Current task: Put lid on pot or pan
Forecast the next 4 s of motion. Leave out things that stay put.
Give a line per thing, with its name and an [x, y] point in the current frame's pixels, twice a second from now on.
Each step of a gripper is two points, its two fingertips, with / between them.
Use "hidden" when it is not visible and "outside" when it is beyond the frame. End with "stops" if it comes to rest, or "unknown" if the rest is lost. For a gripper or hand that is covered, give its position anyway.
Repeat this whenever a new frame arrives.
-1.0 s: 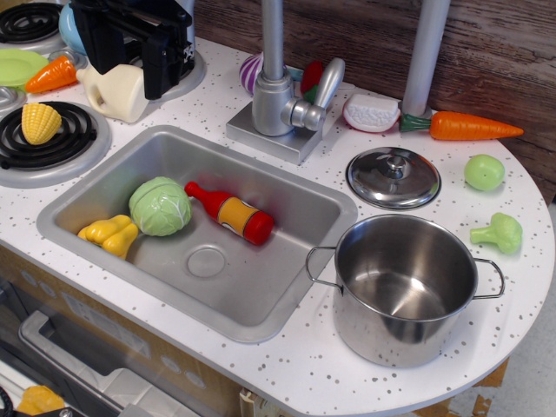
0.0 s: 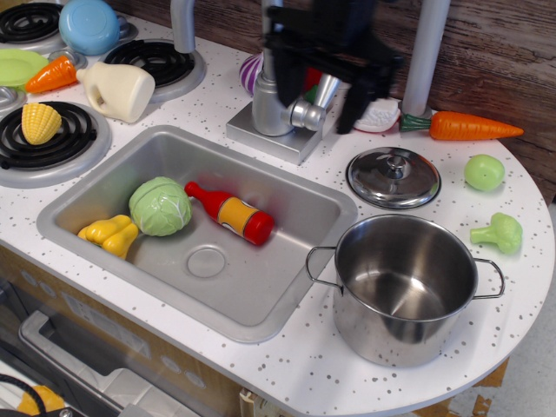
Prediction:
steel pot lid: [394, 178] [394, 178] [394, 178] [394, 178] [394, 178] [390, 178] [383, 178] [388, 113] [414, 128]
black robot gripper: [287, 106]/[343, 133] [352, 119]/[403, 140] [377, 129]/[423, 151] [372, 142]/[418, 161] [371, 155]/[415, 175] [371, 164]/[405, 178] [374, 168]/[393, 174] [378, 100]/[398, 107] [403, 118]/[427, 125]

